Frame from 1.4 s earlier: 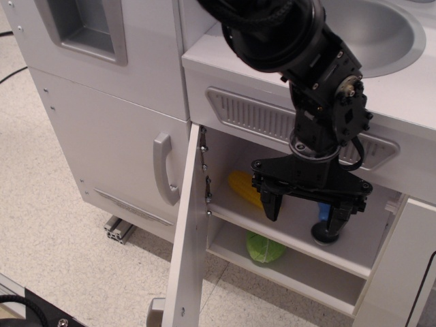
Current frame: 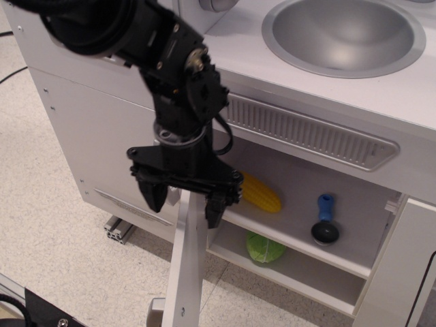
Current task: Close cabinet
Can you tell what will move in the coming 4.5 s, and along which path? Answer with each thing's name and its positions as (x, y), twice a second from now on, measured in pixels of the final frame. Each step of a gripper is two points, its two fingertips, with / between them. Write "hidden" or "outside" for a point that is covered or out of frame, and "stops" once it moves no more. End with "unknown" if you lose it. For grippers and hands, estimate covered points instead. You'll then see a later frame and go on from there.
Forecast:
white cabinet door: (187, 251) (197, 260) (222, 259) (256, 241) (272, 230) (272, 230) (277, 226) (287, 216) (292, 207) (293, 204)
black robot gripper: (157, 211)/(213, 228) (175, 233)/(232, 246) (205, 246)/(264, 255) (253, 236)/(313, 243) (254, 232)/(316, 242) (216, 251)/(275, 265) (216, 256)/(270, 270) (244, 240)/(297, 249) (257, 231)/(307, 236) (246, 242)/(298, 251)

